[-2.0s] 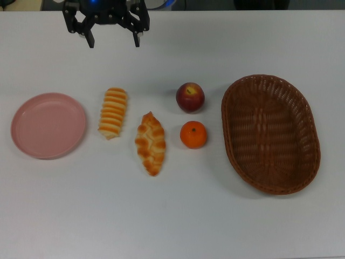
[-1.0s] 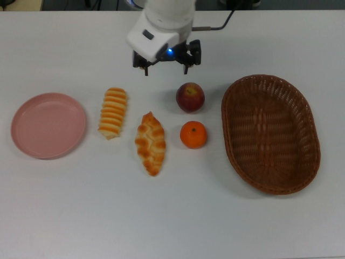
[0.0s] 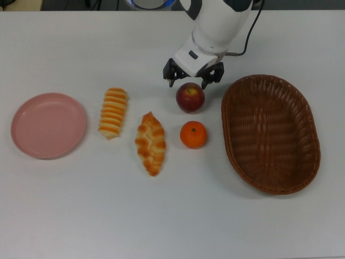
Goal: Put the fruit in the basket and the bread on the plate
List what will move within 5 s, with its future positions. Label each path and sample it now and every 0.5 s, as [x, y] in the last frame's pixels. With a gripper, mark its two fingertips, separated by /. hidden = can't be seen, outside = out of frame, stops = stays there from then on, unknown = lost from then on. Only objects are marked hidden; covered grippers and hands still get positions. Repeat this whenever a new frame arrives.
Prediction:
red apple: [190, 98] [190, 99] [195, 95] [210, 84] [250, 89] [264, 121] [292, 146] [280, 112] [278, 105] [283, 117] [283, 118]
gripper: [171, 85]/[201, 87] [176, 95]/[204, 97] [176, 100]/[202, 103] [192, 79]/[224, 83] [230, 84]/[259, 86] [232, 87]/[262, 90] [201, 89]/[232, 97] [146, 105]/[178, 118] [129, 117]/[162, 121] [133, 129]/[164, 130] [137, 138]/[161, 140]

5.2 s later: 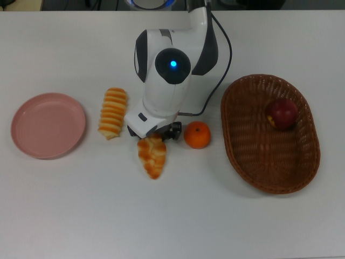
red apple: [282, 114] [285, 118] [285, 119] [285, 120] [285, 120] [285, 120] [285, 120] [285, 120] [286, 120] [285, 119] [254, 137]
braided bread: [152, 147] [118, 137] [45, 131] [43, 132] [38, 130] stops
gripper: [140, 140]/[158, 142] [109, 127]/[121, 130] [44, 120]/[55, 124] [39, 121]/[57, 127] [16, 109]/[51, 115] [55, 101]/[90, 104] [142, 96]/[175, 97] [174, 118]/[205, 119] [182, 122]/[212, 123] [176, 133]/[206, 134] [178, 134]/[202, 136]

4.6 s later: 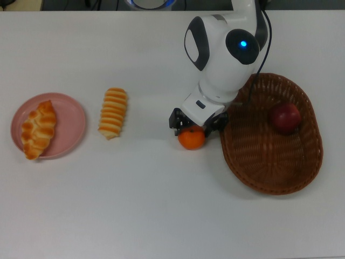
red apple: [285, 118] [246, 142] [274, 144] [295, 141] stops
orange: [191, 136] [191, 137] [197, 134] [212, 105] [247, 98] [250, 110] [252, 114] stops
ridged bread roll: [113, 113] [113, 113] [113, 113] [113, 113] [113, 113] [113, 113] [113, 113] [113, 113] [113, 113] [113, 113] [103, 113]
gripper: [176, 133]/[204, 135] [178, 134]/[202, 136] [183, 131]/[209, 134] [197, 102]/[226, 104] [232, 96]/[258, 97] [235, 94]/[266, 96] [188, 99]/[221, 105] [114, 100]/[147, 105] [103, 107]/[134, 113] [102, 109]/[132, 115] [101, 112]/[117, 116]

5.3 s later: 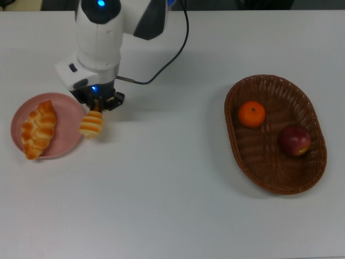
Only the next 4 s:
ridged bread roll: [95, 113] [52, 103] [59, 118] [61, 119] [64, 121] stops
gripper: [91, 111]/[98, 113] [51, 101]/[58, 103] [56, 114]/[66, 117] [44, 111]/[72, 119] [45, 94]/[80, 103] [108, 79]/[142, 82] [118, 57]/[155, 59] [111, 48]/[148, 50] [111, 48]/[148, 50]

